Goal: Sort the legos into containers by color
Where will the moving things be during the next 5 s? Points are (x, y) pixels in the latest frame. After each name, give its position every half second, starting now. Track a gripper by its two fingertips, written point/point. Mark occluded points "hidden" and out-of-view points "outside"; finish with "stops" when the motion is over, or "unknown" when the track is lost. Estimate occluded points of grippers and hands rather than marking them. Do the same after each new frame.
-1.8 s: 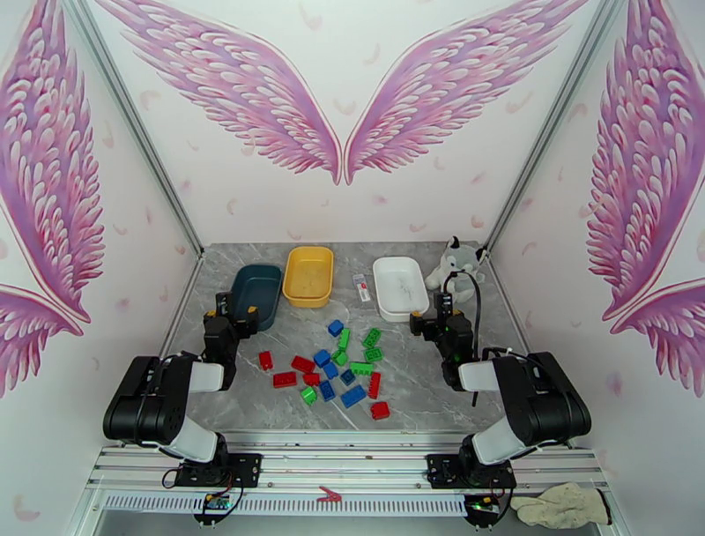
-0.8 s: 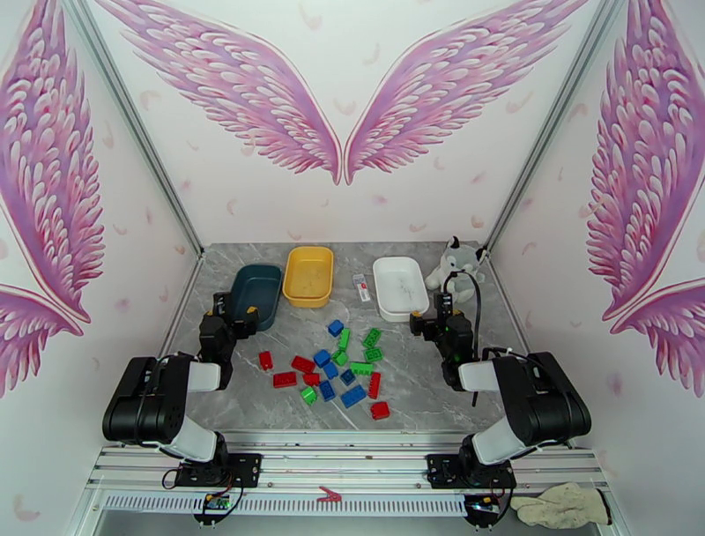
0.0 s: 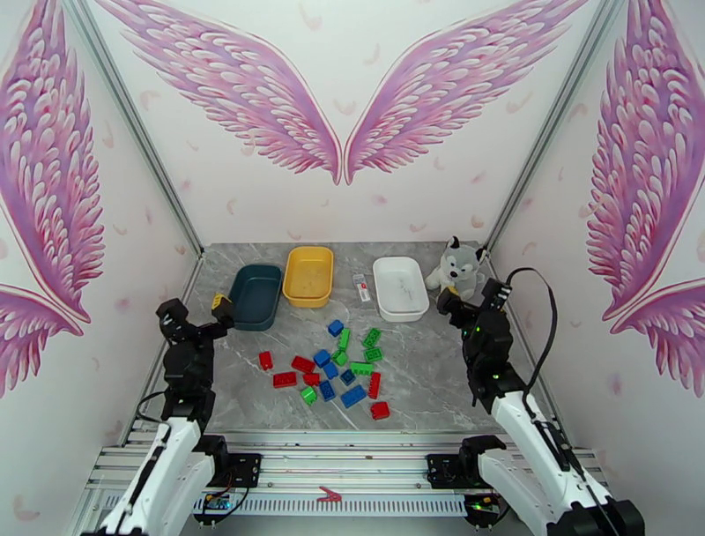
long narrow red brick: (374, 385) (374, 385) (374, 385) (374, 385) (374, 385) (374, 385) (374, 385) (374, 385) hidden hidden (402, 302)
left gripper: (177, 308)/(218, 298) (194, 314)/(230, 298) (215, 316)/(250, 305) (240, 317)/(275, 312) (267, 322)/(303, 323) (280, 325)/(314, 326) (280, 325)/(314, 326) (280, 325)/(315, 326) (288, 327)/(322, 328) (297, 324)/(332, 327) (297, 329)/(331, 332)
right gripper: (448, 291)/(489, 303) (428, 302)/(464, 317) (388, 314)/(422, 323) (356, 328)/(388, 332) (355, 343)/(384, 344) (366, 362)/(393, 360) (367, 381)/(392, 377) (366, 385)/(383, 384) (370, 360)/(383, 360) (384, 306)/(398, 306) (396, 305)/(411, 305)

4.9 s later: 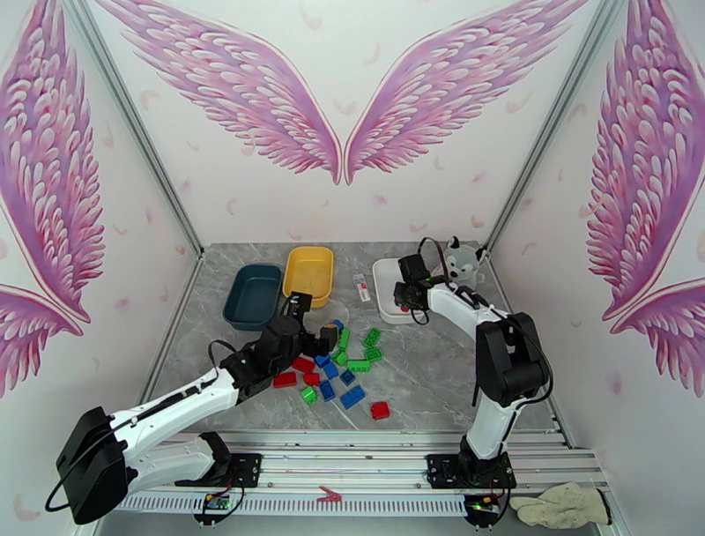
left gripper: (296, 329)/(331, 332) (298, 330)/(331, 333) (299, 331)/(332, 334) (296, 350)/(329, 353) (288, 364)/(322, 367) (283, 358)/(317, 362) (286, 358)/(319, 362) (290, 359)/(324, 362) (297, 354)/(331, 357) (309, 327)/(343, 328) (297, 334)/(331, 334)
right gripper: (398, 298)/(411, 298) (391, 332)/(411, 332) (384, 366)/(411, 367) (376, 391)/(404, 392) (369, 407)/(393, 407) (369, 413)/(389, 413) (372, 414)/(389, 413) (373, 412)/(390, 412) (377, 395)/(393, 395) (388, 312)/(403, 312) (382, 291)/(405, 292)

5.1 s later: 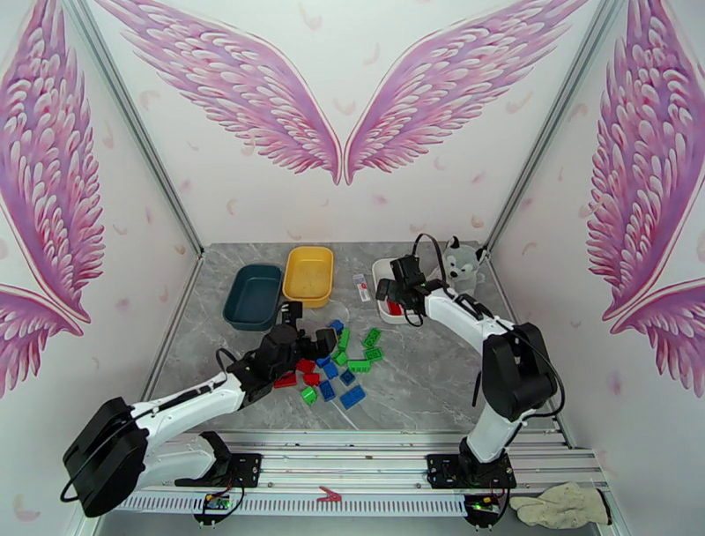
small red brick: hidden (266, 360) (266, 360) (266, 360) hidden hidden hidden hidden hidden (398, 300) (398, 300)
left gripper: (293, 336)/(327, 336) (258, 355)/(291, 351) (245, 366)/(274, 364) (254, 358)/(275, 362) (261, 350)/(278, 353) (266, 349)/(280, 352) (315, 330)/(328, 333) (360, 298)/(375, 301) (376, 280)/(400, 282) (349, 307)/(377, 308) (312, 339)/(339, 340)
right gripper: (380, 290)/(405, 291) (373, 316)/(404, 320) (337, 391)/(369, 388) (328, 403)/(361, 392) (334, 397)/(372, 386) (339, 390)/(386, 378) (354, 364)/(404, 355) (397, 340)/(442, 343) (401, 348)/(446, 351) (395, 358)/(438, 360) (363, 369)/(401, 370)

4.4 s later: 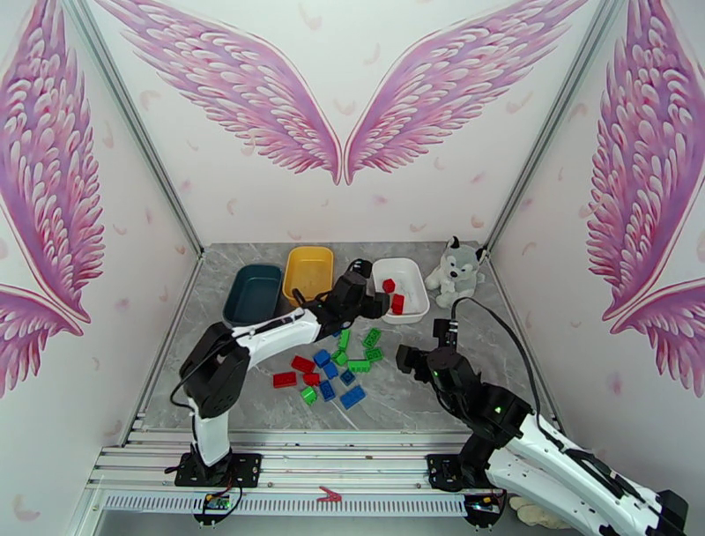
small red brick: (312, 378) (312, 378) (312, 378) (312, 378) (312, 378) (313, 378) (316, 376) (320, 373) (322, 371) stops
left gripper: (357, 300)/(384, 301) (320, 333)/(346, 334) (283, 365)/(308, 366) (271, 378)/(296, 379) (276, 377)/(300, 379) (281, 376)/(304, 378) (285, 373)/(308, 376) (290, 371)/(312, 375) (291, 371)/(313, 375) (298, 368)/(316, 374) (303, 367)/(317, 372)
right gripper: (401, 355)/(445, 358) (370, 367)/(408, 368) (339, 379)/(372, 378) (328, 384)/(359, 382) (330, 384)/(362, 382) stops

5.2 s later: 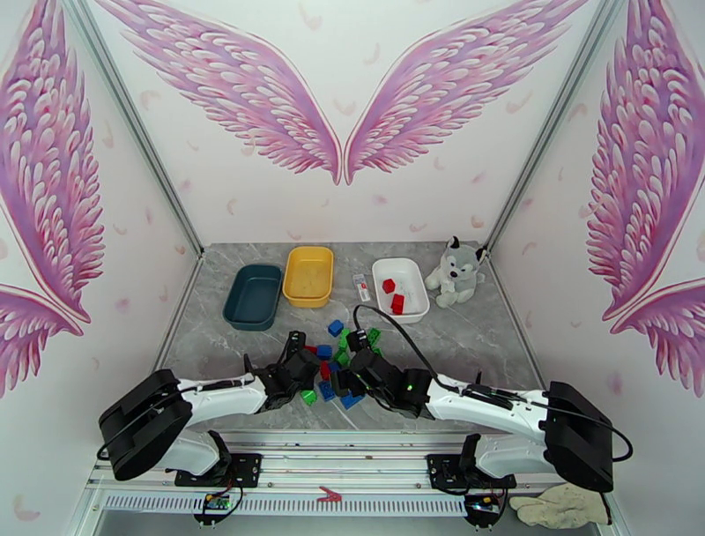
long red brick: hidden (318, 342) (366, 303) (385, 295) (388, 298) stops
left gripper: (302, 366)/(316, 372) (308, 348)/(323, 352) (356, 304)/(371, 309) (375, 281)/(395, 283) (365, 290)/(391, 292) (319, 334)/(345, 336) (294, 358)/(318, 363) (296, 363)/(316, 369) (302, 354)/(319, 360) (308, 345)/(323, 350) (331, 332)/(345, 336)
right gripper: (335, 383)/(368, 381) (349, 369)/(383, 369) (385, 338)/(422, 345) (398, 340)/(437, 348) (400, 349)/(438, 358) (383, 361)/(419, 365) (360, 369)/(393, 370) (339, 375)/(371, 374) (347, 375)/(381, 374) (355, 375)/(391, 375) (368, 344)/(401, 350)

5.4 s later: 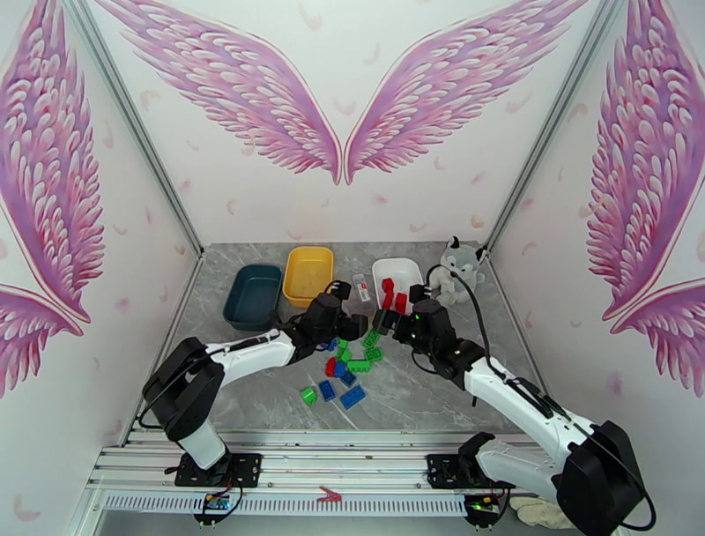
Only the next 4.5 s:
left gripper: (349, 321)/(363, 324) (371, 292)/(389, 293) (384, 270)/(410, 271) (367, 304)/(393, 307) (327, 352)/(349, 356) (326, 362)/(345, 368) (326, 364)/(341, 369) (327, 359)/(341, 364) (333, 348)/(346, 352) (367, 303)/(380, 306)
right gripper: (378, 319)/(410, 331) (400, 329)/(435, 344) (415, 347)/(454, 363) (414, 360)/(453, 372) (403, 367)/(442, 376) (388, 371)/(425, 377) (380, 373)/(417, 378) (379, 369)/(416, 373) (383, 362)/(420, 365) (400, 358)/(439, 360)

